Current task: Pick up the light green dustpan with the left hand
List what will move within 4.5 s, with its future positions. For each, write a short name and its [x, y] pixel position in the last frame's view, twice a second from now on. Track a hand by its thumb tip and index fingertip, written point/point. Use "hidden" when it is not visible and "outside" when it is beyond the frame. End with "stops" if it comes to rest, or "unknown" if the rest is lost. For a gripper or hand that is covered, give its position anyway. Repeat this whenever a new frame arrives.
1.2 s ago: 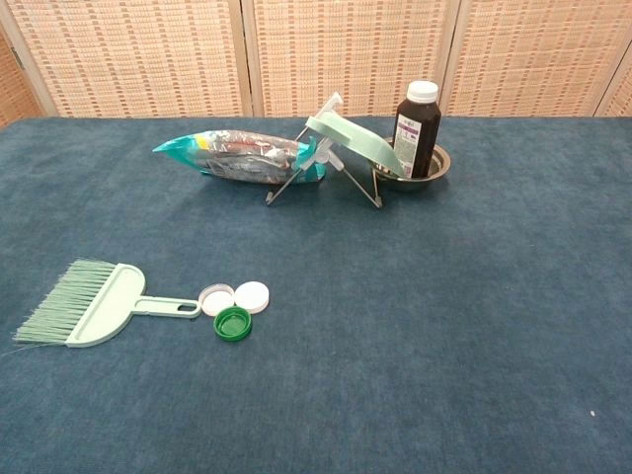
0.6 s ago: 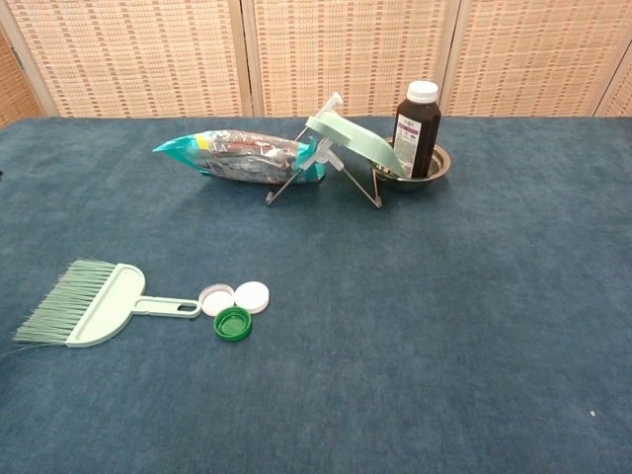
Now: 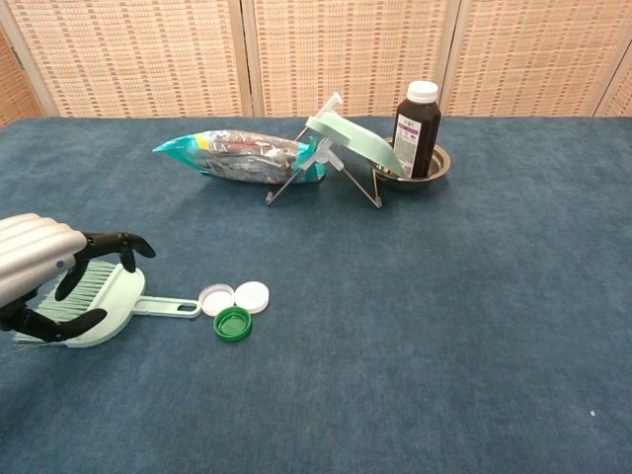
light green hand brush: [99, 304] [99, 304] [97, 305] [98, 303] [116, 285] [156, 256] [198, 286] [261, 306] [293, 284] [174, 248]
green bottle cap: [232, 324] [232, 324] [232, 324] [232, 324] [232, 324] [232, 324] [236, 326] [270, 338] [312, 353] [312, 353]
translucent white bottle cap: [216, 300] [216, 300] [216, 300] [216, 300] [216, 300] [216, 300] [228, 300] [277, 308] [324, 322] [324, 322]
solid white bottle cap: [252, 297] [252, 297] [252, 297] [252, 297] [252, 297] [252, 297] [263, 296] [300, 294] [331, 293] [331, 293]
silver and black robot hand: [104, 313]/[153, 255] [138, 317]/[175, 274] [146, 317]/[172, 288] [149, 312]/[166, 292] [157, 278]/[171, 253] [169, 222]/[175, 206] [216, 255]/[223, 241] [285, 276]/[291, 260] [318, 258]/[323, 240] [207, 240]/[217, 217]

